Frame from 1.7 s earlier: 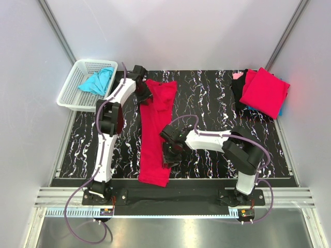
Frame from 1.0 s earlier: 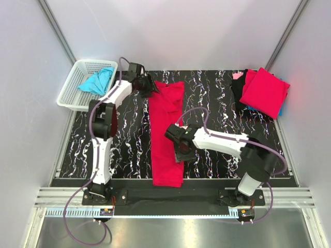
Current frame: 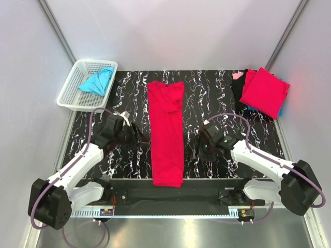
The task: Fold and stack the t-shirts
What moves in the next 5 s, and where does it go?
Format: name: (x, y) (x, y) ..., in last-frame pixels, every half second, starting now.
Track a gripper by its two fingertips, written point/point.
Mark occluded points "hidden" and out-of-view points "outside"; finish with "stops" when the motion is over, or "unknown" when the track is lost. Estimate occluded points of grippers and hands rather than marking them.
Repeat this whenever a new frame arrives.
robot's left gripper: (142, 144)/(148, 141) (149, 168)/(156, 165) (156, 174)/(162, 171) (151, 176)/(156, 174) (147, 178)/(152, 176) (154, 176)/(159, 173) (151, 182)/(157, 179) (148, 182)/(154, 180) (152, 181)/(152, 181) (154, 179)/(154, 179) (155, 170)/(155, 170)
robot's right gripper: (191, 158)/(201, 159) (183, 169)/(191, 171) (174, 173)/(181, 175) (173, 173)/(179, 174) (172, 174)/(178, 175) (173, 176)/(179, 178) (174, 183)/(181, 184) (171, 183)/(177, 184) (175, 183)/(175, 183) (177, 180)/(177, 180) (177, 172)/(177, 172)

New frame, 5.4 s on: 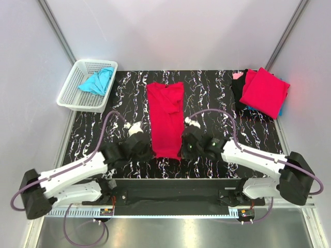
red t-shirt: (167, 119) (168, 117) (168, 113) stops
robot's left gripper: (154, 154)/(154, 154) (153, 132)/(153, 132) (155, 119)/(155, 119) (146, 117)/(157, 113) (141, 105)/(153, 101) (146, 120)/(157, 116) (156, 122)/(161, 120) (158, 118)/(162, 117) (158, 119)/(161, 118) (157, 124)/(160, 123) (156, 115)/(159, 114)
robot's right gripper: (179, 155)/(179, 155) (177, 133)/(177, 133) (177, 119)/(177, 119) (173, 110)/(178, 110) (174, 107)/(179, 107) (179, 113)/(184, 114) (178, 116)/(181, 116) (177, 118)/(179, 119) (176, 119)/(177, 119) (175, 121)/(176, 121) (174, 117)/(175, 118)

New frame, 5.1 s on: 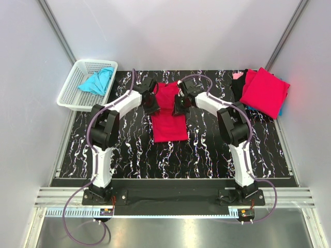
red t-shirt: (168, 112) (168, 112) (168, 112) (168, 112) (168, 112) (168, 112) (170, 117) (173, 130) (173, 130) (176, 125) (177, 118)
robot's left gripper: (155, 114)/(158, 113) (152, 107)/(156, 106) (142, 112)/(146, 110) (150, 138)/(155, 135) (154, 140)/(157, 138) (157, 140)/(159, 138) (158, 142)/(158, 142) (156, 157)/(156, 157) (154, 137)/(154, 137) (162, 118)/(162, 118) (163, 104)/(163, 104)
robot's right gripper: (173, 116)/(175, 116) (175, 102)/(177, 102) (194, 107)/(199, 108) (186, 131)/(195, 133) (183, 139)/(187, 141) (182, 136)/(184, 137) (187, 143)/(187, 143) (186, 159)/(186, 159) (187, 145)/(187, 145) (191, 118)/(191, 118) (191, 108)/(191, 108)

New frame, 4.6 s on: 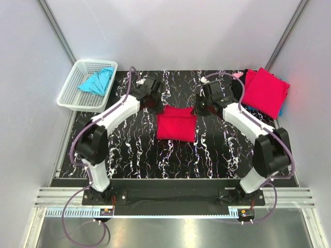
red t-shirt: (177, 123) (177, 116) (179, 113) (179, 113) (179, 113) (177, 121) (173, 132) (168, 140) (159, 145) stops
robot's left gripper: (163, 112)/(163, 112) (161, 103)/(164, 102) (151, 103)/(164, 98) (155, 100)/(169, 94) (167, 114)/(181, 108) (166, 122)/(181, 118) (156, 143)/(172, 140) (150, 150)/(166, 147) (143, 145)/(160, 143) (141, 141)/(157, 137) (146, 133)/(159, 127)
robot's right gripper: (193, 114)/(193, 114) (191, 103)/(191, 103) (189, 101)/(197, 103) (190, 105)/(197, 106) (182, 114)/(186, 115) (182, 127)/(186, 127) (183, 142)/(187, 143) (192, 149)/(196, 150) (195, 145)/(199, 146) (179, 142)/(182, 142) (170, 133)/(170, 133)

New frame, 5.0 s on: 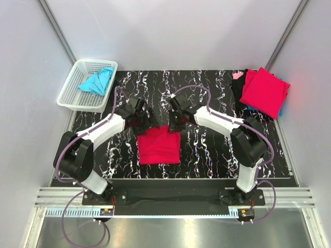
red t-shirt: (159, 145) (159, 145) (159, 145) (157, 141) (155, 139) (155, 138) (155, 138) (155, 138) (154, 138) (152, 139) (150, 139)
robot's left gripper: (146, 133)/(159, 127) (152, 130)/(157, 128) (147, 135)/(153, 132) (143, 131)/(150, 128) (135, 130)/(142, 127) (122, 123)/(130, 119) (127, 144)/(135, 139) (134, 146)/(142, 142) (134, 146)/(142, 142) (127, 147)/(135, 143) (118, 149)/(126, 144)
robot's right gripper: (169, 132)/(169, 132) (168, 134)/(168, 134) (167, 133)/(168, 133) (171, 134)/(171, 134) (173, 131)/(173, 131) (181, 135)/(187, 136) (178, 142)/(191, 143) (170, 137)/(176, 141) (167, 136)/(173, 140) (164, 139)/(168, 141) (163, 140)/(166, 141)

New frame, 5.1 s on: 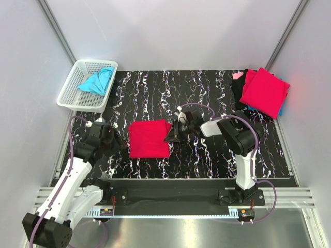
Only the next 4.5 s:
red t-shirt: (149, 139) (150, 138) (165, 128) (177, 120) (203, 102) (238, 84) (260, 81) (263, 82) stops
robot's left gripper: (118, 150)/(126, 144) (117, 151)/(126, 146) (117, 152)/(126, 146) (117, 152)/(126, 146) (120, 152)/(129, 147) (121, 153)/(130, 148) (121, 154)/(130, 149) (121, 155)/(130, 150) (120, 154)/(131, 148) (115, 145)/(132, 138)
robot's right gripper: (165, 141)/(165, 141) (166, 140)/(166, 140) (181, 126)/(181, 126) (192, 113)/(192, 113) (216, 92)/(216, 92) (245, 69)/(245, 69) (282, 85)/(282, 85) (279, 86)/(290, 89) (274, 81)/(286, 84) (235, 88)/(249, 90)

